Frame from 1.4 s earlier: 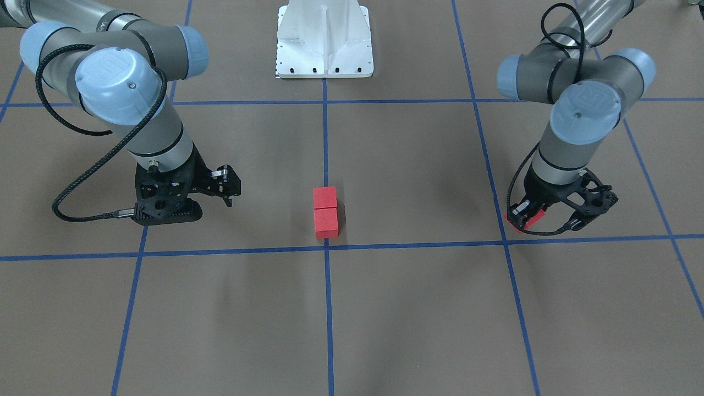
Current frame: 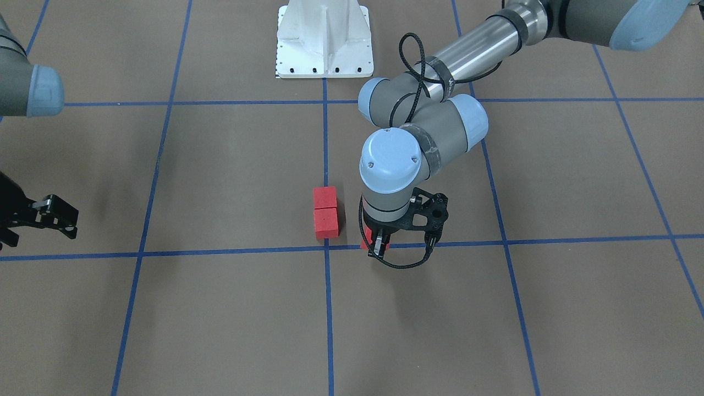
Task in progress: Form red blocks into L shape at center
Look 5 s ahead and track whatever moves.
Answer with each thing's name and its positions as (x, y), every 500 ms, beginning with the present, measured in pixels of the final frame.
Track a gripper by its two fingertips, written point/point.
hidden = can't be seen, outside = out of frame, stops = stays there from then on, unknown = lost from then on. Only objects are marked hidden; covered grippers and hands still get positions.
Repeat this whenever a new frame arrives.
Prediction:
red cube: (375, 236) (369, 233) (364, 230) (358, 227) (354, 225) (353, 224) stops
robot's left gripper: (383, 229)/(379, 252) (374, 226)/(372, 248) (369, 220)/(368, 241) (365, 218)/(365, 239) (359, 217)/(359, 238) (360, 214)/(360, 235) (359, 213)/(359, 234) (358, 212)/(358, 233) stops
robot's right gripper: (64, 236)/(9, 243) (53, 238)/outside (52, 239)/outside stops

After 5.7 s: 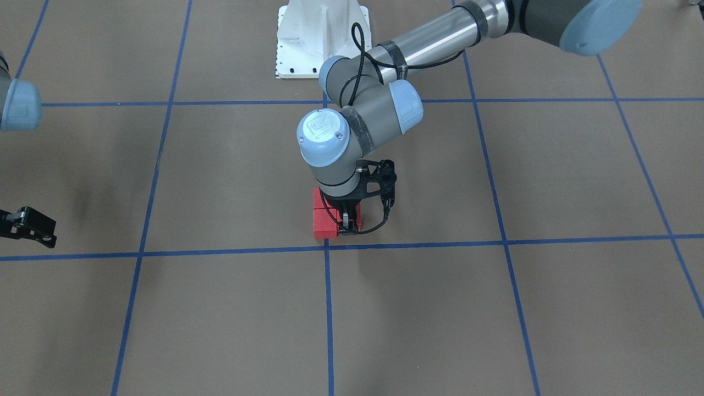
robot's left gripper: (354, 209)/(354, 230) (354, 200)/(353, 236) (356, 197)/(355, 233) (371, 171)/(363, 210) (462, 186)/(450, 225) (612, 215)/(587, 246) outside outside outside outside outside
robot's right gripper: (52, 243)/outside (52, 243)/outside (52, 243)/outside (52, 243)/outside (47, 244)/outside (11, 249)/outside outside outside outside outside outside

